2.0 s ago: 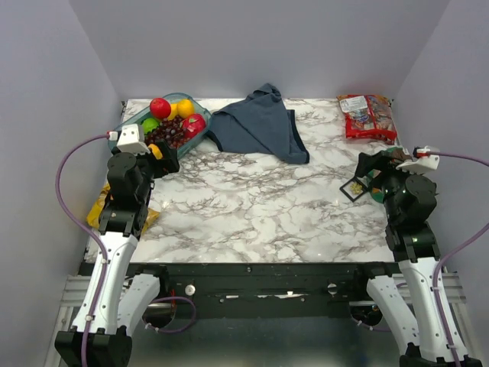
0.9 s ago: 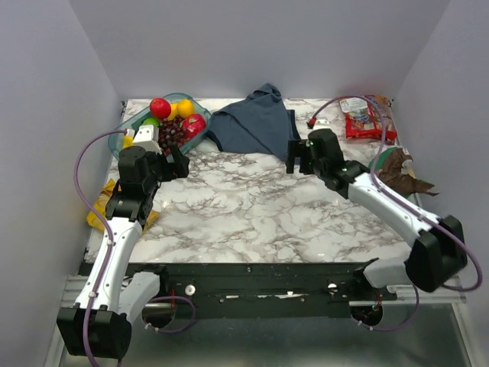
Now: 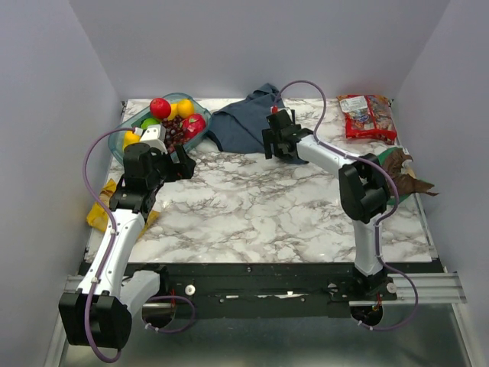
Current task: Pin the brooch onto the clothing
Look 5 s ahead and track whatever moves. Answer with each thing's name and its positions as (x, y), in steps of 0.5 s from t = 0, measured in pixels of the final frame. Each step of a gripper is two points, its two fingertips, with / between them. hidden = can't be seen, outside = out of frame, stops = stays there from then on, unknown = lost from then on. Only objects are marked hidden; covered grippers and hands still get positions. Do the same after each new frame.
blue tank top: (258, 128) (258, 128) (265, 151) (270, 175) (268, 187) (268, 187) (268, 187) (257, 196) (229, 219) (224, 224) (224, 224)
robot's left gripper: (172, 163)/(195, 162) (172, 164)/(195, 162) (175, 164)/(198, 162) (209, 177)/(230, 181) (223, 176)/(242, 182) (236, 176)/(256, 183) (235, 181)/(255, 188) (174, 143)/(200, 145) (122, 145)/(152, 138) (187, 150)/(212, 154) (217, 169)/(238, 175)
robot's right gripper: (272, 154)/(293, 151) (285, 158)/(285, 158) (292, 191)/(292, 191) (281, 216)/(281, 216) (260, 209)/(282, 204) (297, 152)/(319, 156) (299, 154)/(315, 157) (280, 147)/(280, 147) (192, 240)/(209, 223) (265, 205)/(287, 204) (280, 216)/(299, 217)

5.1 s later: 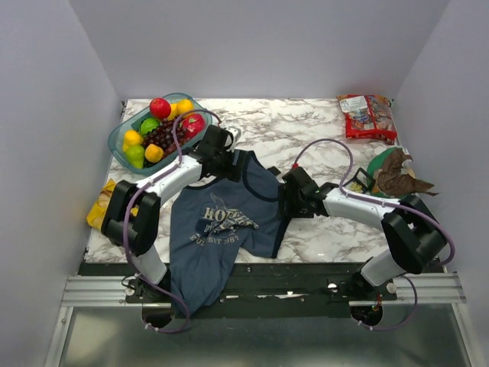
blue tank top: (224, 224) (224, 223) (225, 220) (249, 179) (255, 158) (257, 156) (257, 156) (257, 156) (257, 156) (258, 157) (254, 167)
robot's left gripper: (219, 171)/(240, 177) (222, 175)/(236, 179) (232, 170)/(232, 170) (231, 95)/(237, 96) (231, 123)/(253, 130) (199, 169)/(222, 176) (204, 177)/(226, 183) (212, 187)/(232, 192) (225, 193)/(225, 193) (212, 167)/(220, 168) (194, 174)/(216, 176)
robot's right gripper: (279, 214)/(297, 215) (285, 203)/(290, 204) (296, 183)/(296, 183) (304, 120)/(309, 121) (295, 132)/(317, 135) (261, 216)/(279, 214) (259, 222)/(273, 222) (251, 215)/(263, 215) (260, 212)/(260, 212) (276, 183)/(293, 181) (287, 217)/(311, 216)

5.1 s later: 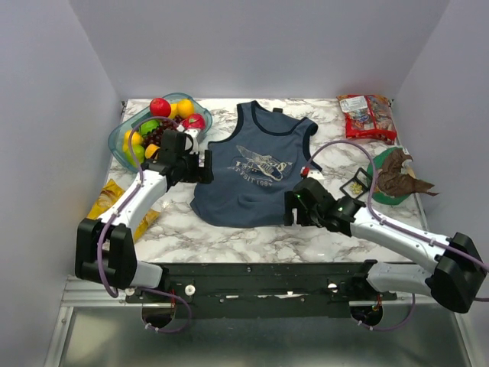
blue tank top: (254, 169) (254, 169) (254, 170) (261, 163) (267, 158) (267, 158) (267, 158) (267, 158) (267, 158) (263, 160) (255, 169)
robot's left gripper: (191, 176)/(213, 177) (191, 183)/(213, 185) (208, 188)/(208, 188) (210, 179)/(210, 179) (207, 172)/(226, 169) (206, 181)/(218, 178) (208, 185)/(221, 181) (210, 189)/(219, 186) (215, 183)/(222, 181) (214, 179)/(214, 179) (191, 186)/(191, 186)
robot's right gripper: (286, 217)/(309, 216) (278, 212)/(290, 212) (282, 216)/(282, 216) (298, 201)/(298, 201) (306, 197)/(306, 197) (305, 196)/(305, 196) (305, 197)/(305, 197) (305, 197)/(305, 197) (305, 197)/(305, 197) (308, 194)/(308, 194) (313, 204)/(313, 204)

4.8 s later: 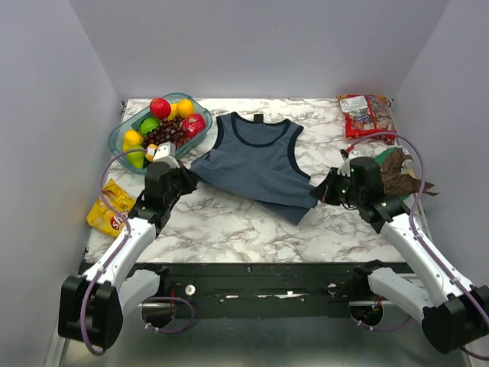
blue tank top: (257, 164) (252, 179) (252, 186) (252, 190) (252, 192) (255, 189) (259, 180) (265, 167) stops
robot's left gripper: (198, 175)/(198, 175) (191, 202)/(191, 201) (182, 205)/(184, 204) (175, 201)/(186, 195) (208, 175)/(223, 171) (229, 167)/(243, 163) (240, 146)/(253, 143) (243, 135)/(262, 134) (202, 180)/(222, 178) (201, 186)/(214, 184) (207, 187)/(207, 187)
robot's right gripper: (313, 192)/(313, 192) (313, 221)/(313, 221) (307, 239)/(307, 239) (302, 250)/(311, 251) (278, 204)/(298, 206) (279, 195)/(297, 202) (288, 169)/(303, 180) (295, 160)/(312, 168) (303, 196)/(323, 200) (310, 206)/(329, 211) (312, 211)/(332, 216)

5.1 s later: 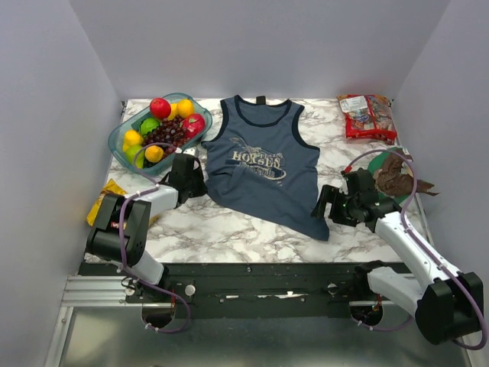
blue tank top: (265, 166) (264, 167) (261, 172) (259, 177) (258, 180) (258, 182) (255, 186) (255, 186) (255, 186) (254, 187) (253, 189)
robot's left gripper: (207, 188)/(207, 188) (199, 192)/(199, 192) (186, 195)/(186, 195) (179, 204)/(179, 204) (174, 208)/(174, 208) (177, 210)/(177, 210) (168, 228)/(183, 215) (188, 195)/(209, 189) (188, 158)/(211, 159) stops
robot's right gripper: (313, 215)/(333, 220) (312, 223)/(331, 228) (313, 231)/(322, 234) (313, 237)/(313, 237) (316, 242)/(316, 242) (318, 242)/(318, 242) (310, 233)/(327, 237) (292, 216)/(309, 218) (233, 226)/(247, 223) (219, 240)/(232, 236) (218, 250)/(231, 244)

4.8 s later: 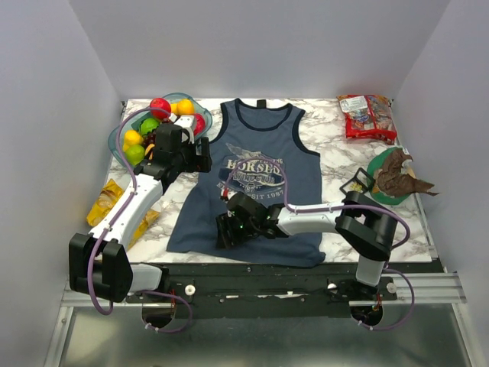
robot's left gripper: (188, 160)/(211, 162) (187, 161)/(211, 163) (184, 135)/(209, 136) (185, 141)/(210, 142) (190, 141)/(214, 143) stops
robot's right gripper: (217, 248)/(229, 243) (224, 242)/(243, 233) (285, 174)/(309, 172) (331, 170)/(354, 178) (345, 178)/(364, 187) (351, 184)/(365, 191) (354, 186)/(365, 190) (354, 186)/(366, 191) (355, 185)/(362, 188) (355, 182)/(359, 184) (355, 181)/(355, 181)

